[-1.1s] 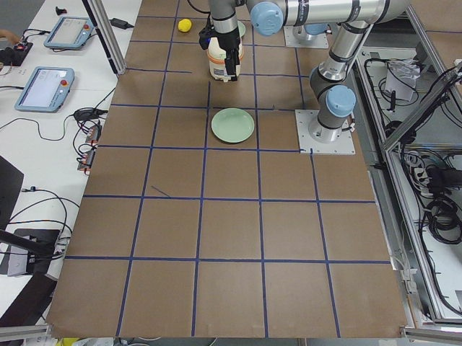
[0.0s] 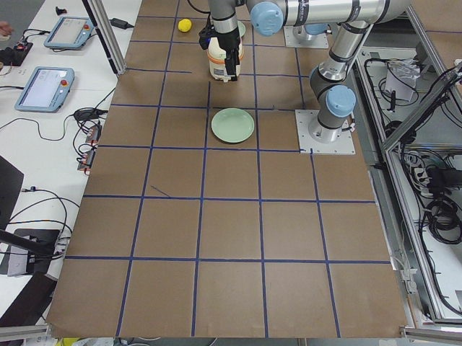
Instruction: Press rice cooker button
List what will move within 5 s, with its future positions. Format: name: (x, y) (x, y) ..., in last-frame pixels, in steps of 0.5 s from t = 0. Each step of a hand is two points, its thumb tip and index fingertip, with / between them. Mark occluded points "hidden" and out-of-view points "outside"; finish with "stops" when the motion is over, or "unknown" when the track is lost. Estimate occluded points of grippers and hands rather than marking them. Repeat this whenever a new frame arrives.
human hand: (9, 35)/(14, 30) outside outside (15, 40)/(22, 40) stops

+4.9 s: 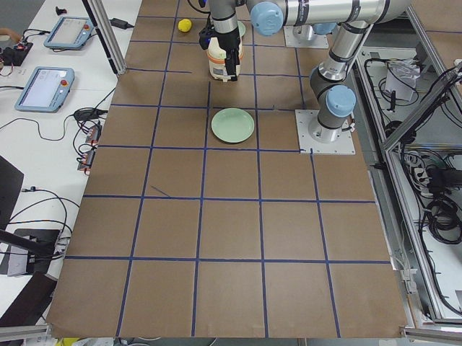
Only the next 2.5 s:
white rice cooker lid: (224, 48) (230, 37) (235, 30) stops

